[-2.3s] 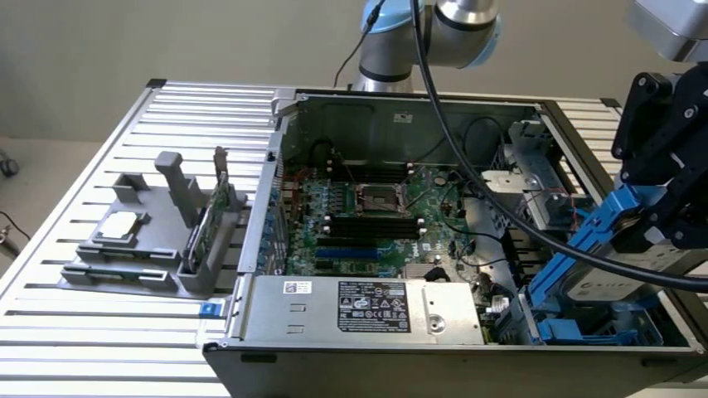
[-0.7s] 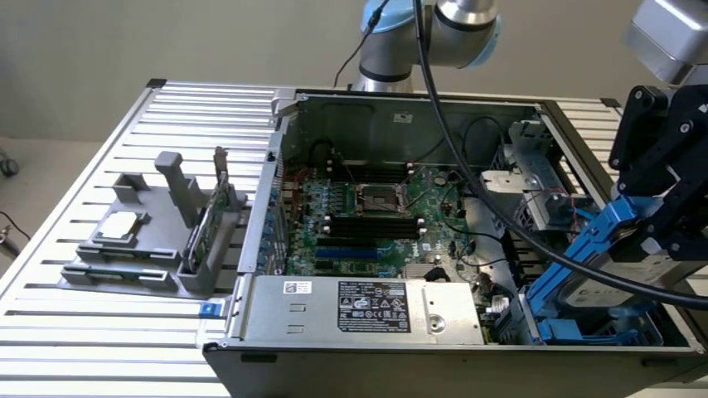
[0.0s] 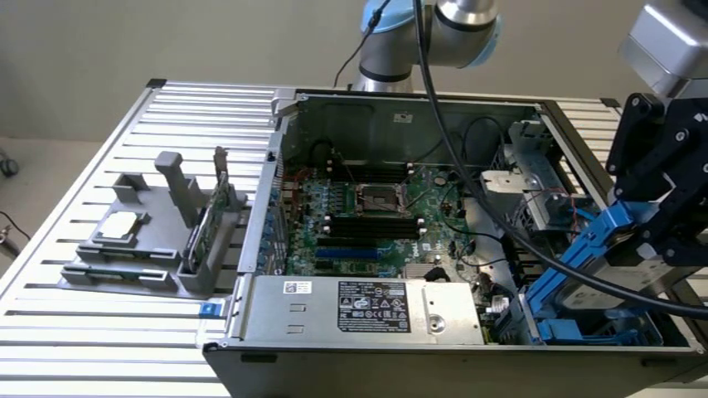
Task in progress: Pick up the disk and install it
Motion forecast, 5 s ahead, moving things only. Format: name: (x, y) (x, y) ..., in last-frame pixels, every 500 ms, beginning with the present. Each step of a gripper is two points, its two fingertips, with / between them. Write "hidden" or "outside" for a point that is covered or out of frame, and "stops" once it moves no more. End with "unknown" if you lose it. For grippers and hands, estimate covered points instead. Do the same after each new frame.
hard disk in blue caddy: (604, 264) (602, 266) (599, 270) (595, 275) (586, 288) (569, 311) stops
gripper: (610, 240)/(625, 267) (607, 243)/(621, 270) (603, 246)/(618, 273) (600, 249)/(614, 275) (598, 248)/(614, 278) (597, 244)/(616, 280) (605, 244)/(625, 280) (608, 248)/(627, 283) (610, 267)/(615, 277) (611, 277)/(612, 278) (609, 282)/(609, 283)

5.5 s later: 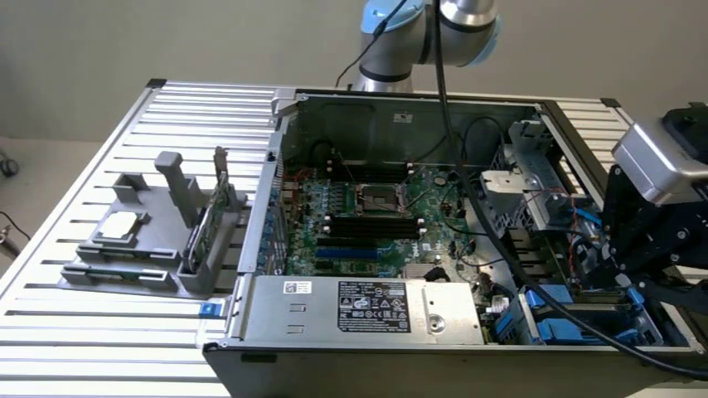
gripper: (605, 287)/(606, 288) (601, 292)/(602, 293) (598, 296)/(598, 297) (593, 298)/(594, 299) (589, 301)/(590, 301) (586, 303)/(587, 304) (585, 305)/(585, 305) (584, 306)/(584, 306) (587, 302)/(588, 303) (593, 296)/(594, 297) (596, 294)/(596, 294)

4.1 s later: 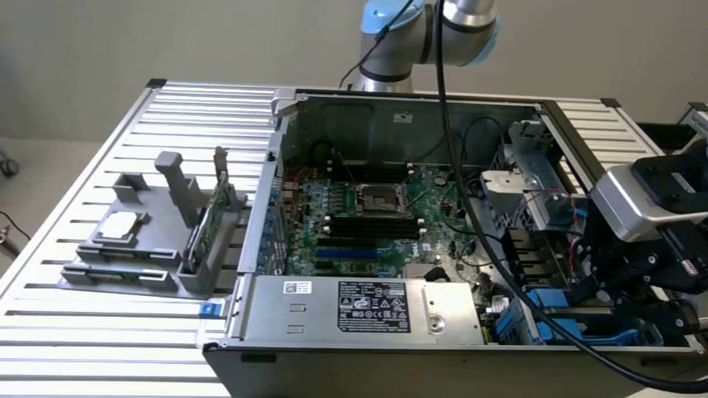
gripper: (588, 301)/(589, 301) (595, 295)/(595, 296) (596, 294)/(596, 294) stops

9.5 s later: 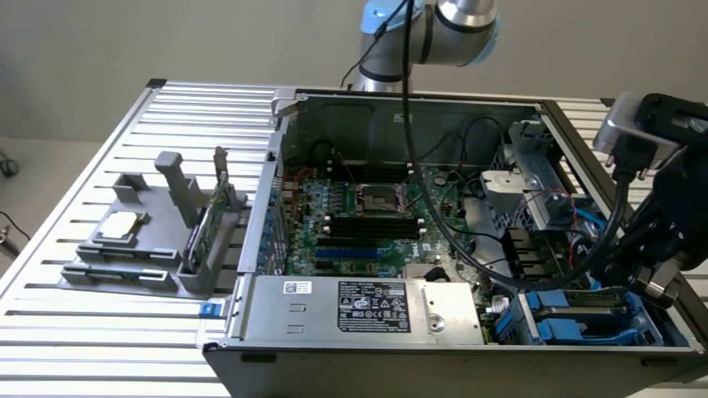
gripper: (608, 282)/(608, 282) (609, 281)/(609, 281) (611, 280)/(611, 280) (612, 279)/(612, 279) (614, 278)/(614, 279) (616, 278)/(616, 278) (618, 278)/(617, 278) (620, 277)/(620, 278) (622, 277)/(622, 277) stops

